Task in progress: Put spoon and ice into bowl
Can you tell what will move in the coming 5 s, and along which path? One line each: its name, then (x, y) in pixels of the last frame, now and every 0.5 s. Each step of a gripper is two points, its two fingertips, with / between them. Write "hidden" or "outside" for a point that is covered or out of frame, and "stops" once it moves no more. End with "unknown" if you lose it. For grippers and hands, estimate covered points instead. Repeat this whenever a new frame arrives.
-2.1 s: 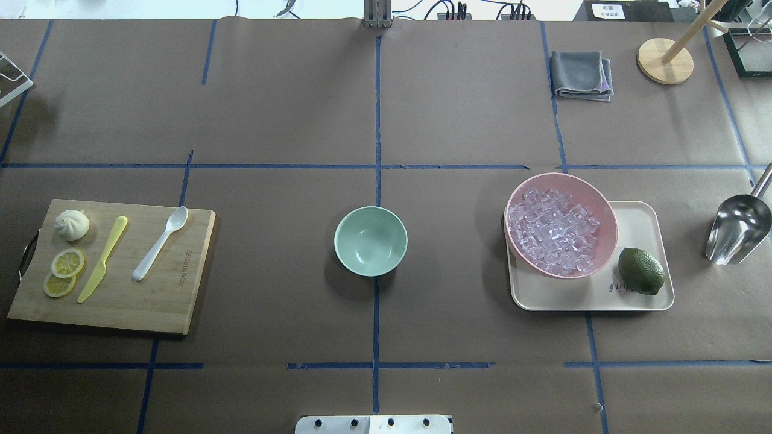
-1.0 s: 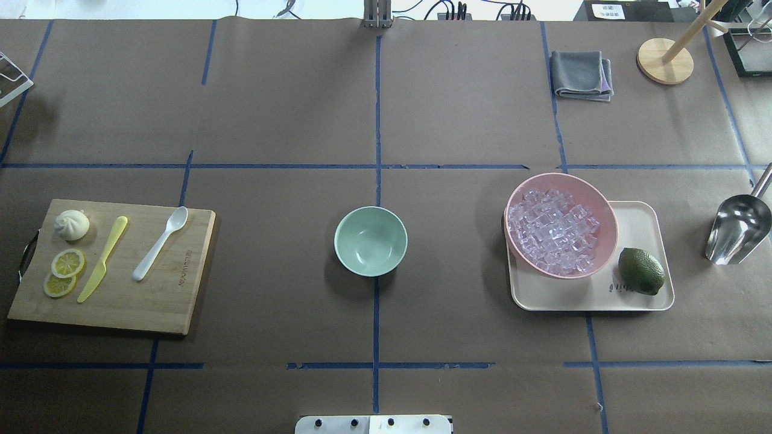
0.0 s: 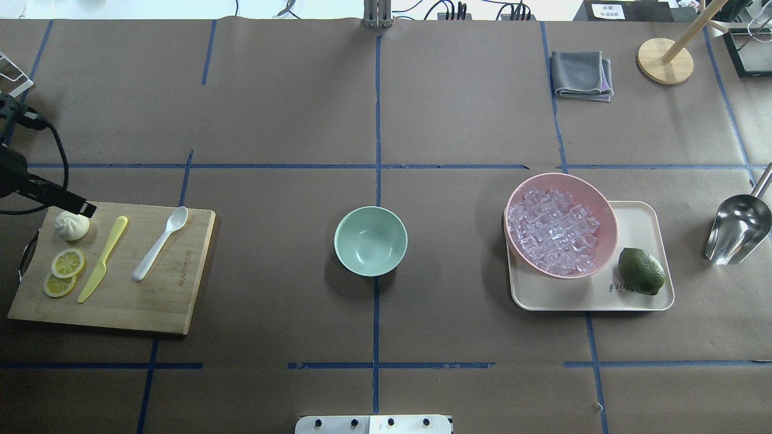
white plastic spoon: (162, 242) (162, 242) (162, 242) (162, 242) (162, 242) (163, 241) (226, 251) (293, 261) (353, 261) (368, 256) (376, 259)
robot's left gripper: (58, 198)/(94, 214) (112, 228)/(146, 249) (138, 238)/(168, 258) (144, 235)/(173, 255) (150, 237)/(171, 252) (161, 243)/(167, 247) (219, 227)/(226, 229) (306, 256)/(314, 256) (352, 257)/(361, 257) (363, 255)/(371, 255) (356, 258)/(383, 260)

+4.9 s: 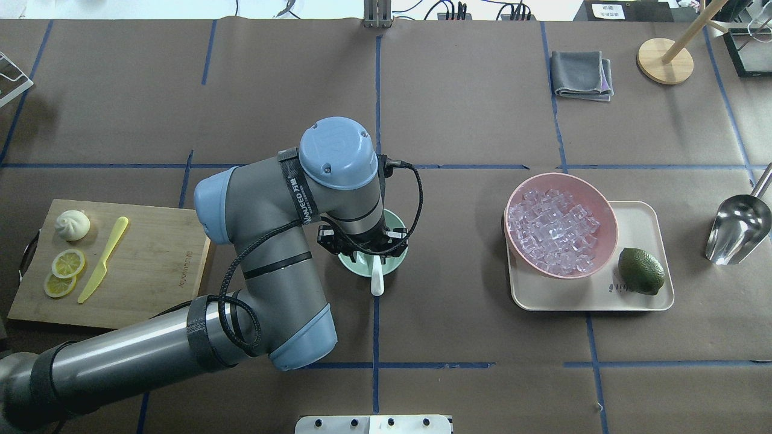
robot's left gripper: (358, 258)/(381, 260) (353, 255)/(382, 256) (316, 238)/(345, 238) (304, 234)/(335, 234) (302, 234)/(335, 234) (302, 234)/(335, 234) (301, 234)/(334, 234) (298, 234)/(331, 233) (274, 228)/(312, 228) (247, 222)/(301, 220) (245, 221)/(299, 219)
robot's right gripper: outside (710, 203)/(755, 200) (583, 202)/(631, 205) (539, 219)/(580, 220) (534, 234)/(575, 232) (538, 238)/(572, 236) (548, 235)/(559, 234) (498, 230)/(511, 230) (397, 249)/(409, 253) (368, 245)/(380, 250) (363, 239)/(391, 250)

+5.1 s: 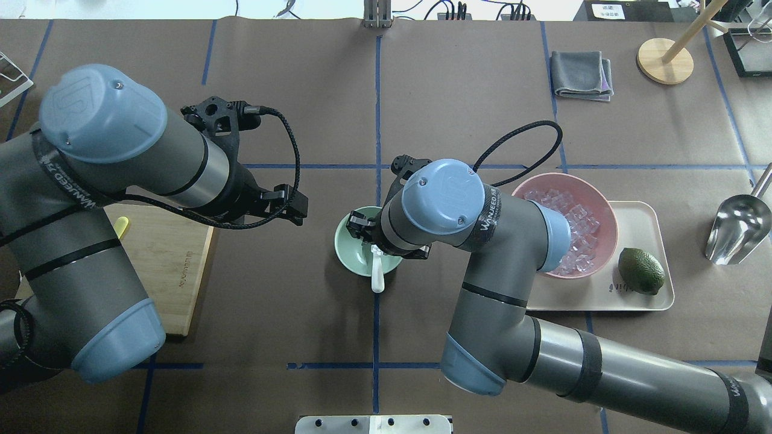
robot's left gripper: (245, 221)/(299, 219) (219, 221)/(273, 218) (148, 206)/(202, 207) (48, 166)/(102, 176) outside outside outside outside outside stops
robot's right gripper: (362, 237)/(393, 249) (414, 206)/(461, 228) (613, 176)/(664, 192) outside outside outside outside outside outside stops

